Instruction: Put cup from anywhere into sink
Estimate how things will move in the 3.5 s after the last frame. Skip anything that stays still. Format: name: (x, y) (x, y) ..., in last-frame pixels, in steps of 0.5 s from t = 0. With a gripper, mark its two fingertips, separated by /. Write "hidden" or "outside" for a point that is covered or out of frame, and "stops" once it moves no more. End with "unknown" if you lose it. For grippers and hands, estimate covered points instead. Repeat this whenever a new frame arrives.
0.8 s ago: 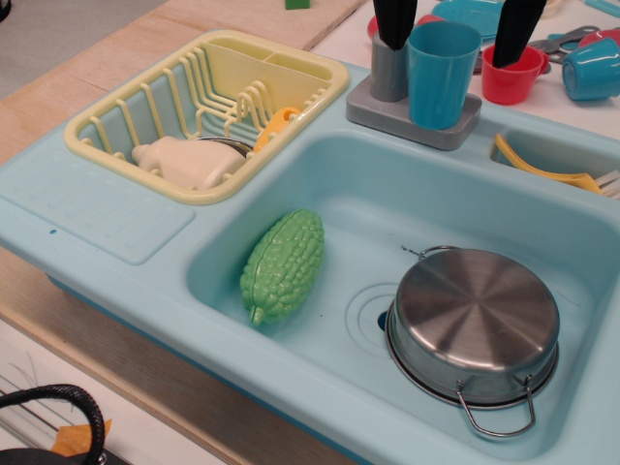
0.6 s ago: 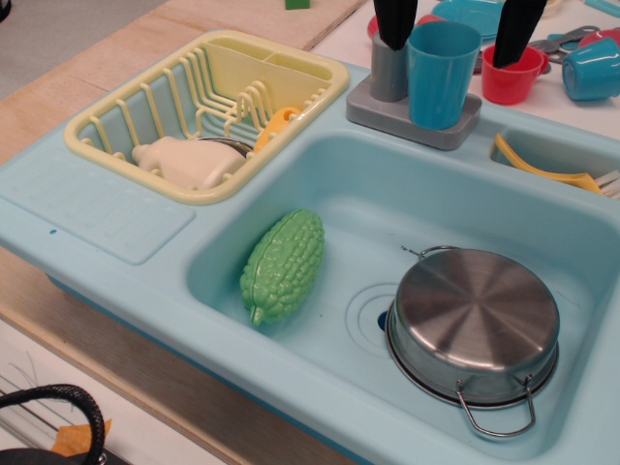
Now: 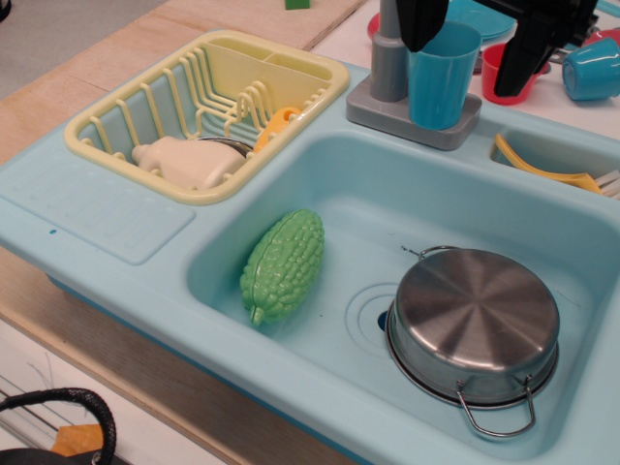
blue plastic cup: (442, 75) (442, 75) (442, 75) (441, 75) (433, 78) (426, 79) (402, 119) (378, 209)
black robot gripper: (414, 51)/(503, 96) (434, 40)/(510, 96) (424, 47)/(491, 98) (430, 52)/(486, 103) (441, 82)/(455, 117) (435, 88)/(452, 120) (422, 138)/(437, 155) (397, 166)/(445, 174)

